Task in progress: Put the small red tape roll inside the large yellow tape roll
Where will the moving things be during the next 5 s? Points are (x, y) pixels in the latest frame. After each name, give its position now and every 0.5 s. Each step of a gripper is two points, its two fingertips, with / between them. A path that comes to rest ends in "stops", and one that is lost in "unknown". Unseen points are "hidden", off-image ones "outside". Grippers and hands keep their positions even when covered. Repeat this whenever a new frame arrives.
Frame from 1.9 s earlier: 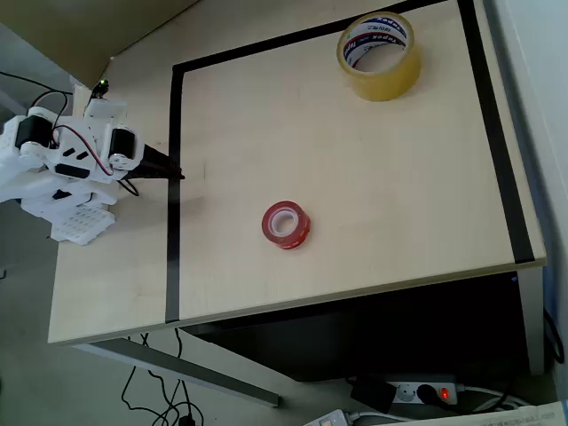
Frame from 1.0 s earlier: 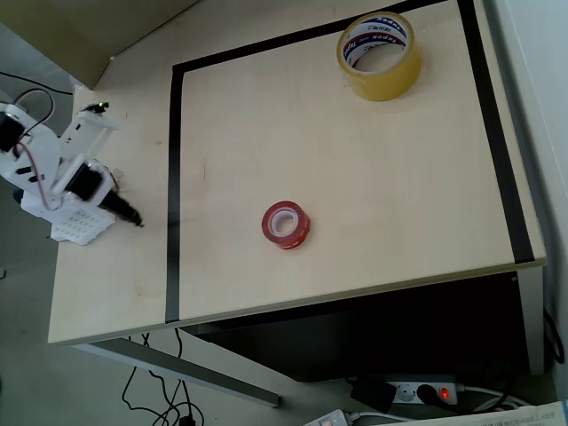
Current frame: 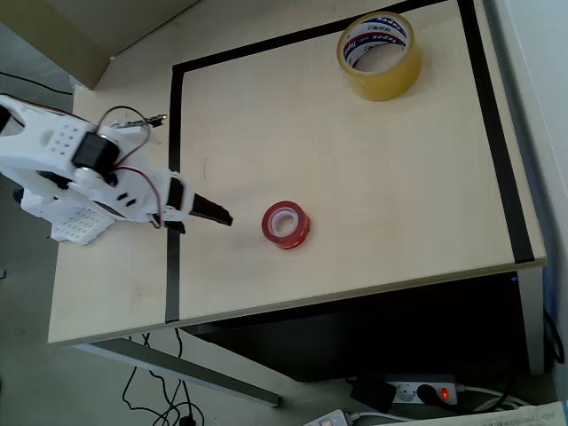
small red tape roll: (286, 225) (286, 225) (286, 225) (275, 206) (257, 176) (250, 162) (251, 159) (253, 157) (269, 145) (322, 92) (351, 78)
gripper: (187, 229)/(230, 225) (213, 227)/(258, 217) (231, 232)/(275, 221) (239, 237)/(247, 235) (238, 227)/(244, 225) (250, 89)/(251, 81) (298, 138)/(299, 131) (254, 172)/(256, 166) (257, 168)/(258, 161) (319, 114)/(321, 106) (373, 123)/(377, 116)

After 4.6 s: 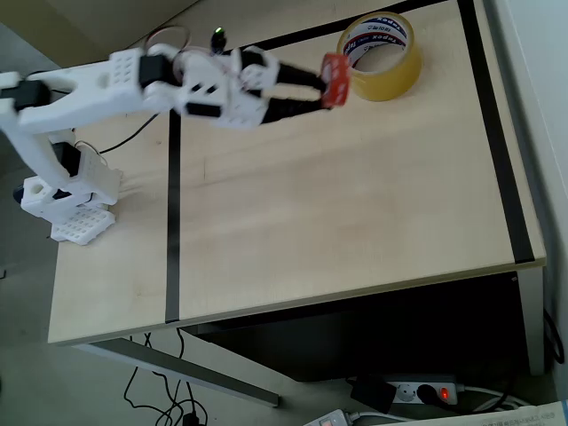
small red tape roll: (335, 80) (355, 77) (376, 74) (384, 72) (377, 67) (373, 49) (381, 53) (377, 57) stops
gripper: (333, 101)/(335, 93) (380, 112)/(383, 105) (380, 115)/(381, 107) (384, 96)/(386, 89) (371, 94)/(373, 87) (357, 53)/(360, 46) (358, 61)/(361, 54) (354, 82)/(370, 54) (319, 181)/(319, 181) (258, 314)/(258, 314) (213, 357)/(213, 357)

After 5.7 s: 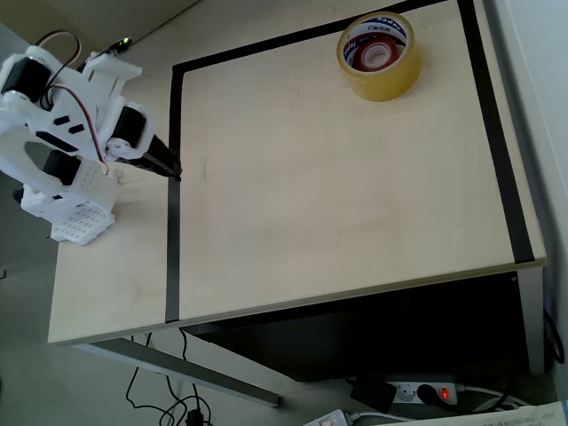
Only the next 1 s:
gripper: (181, 175)/(181, 175) (185, 171)/(185, 171) (181, 163)/(181, 163)

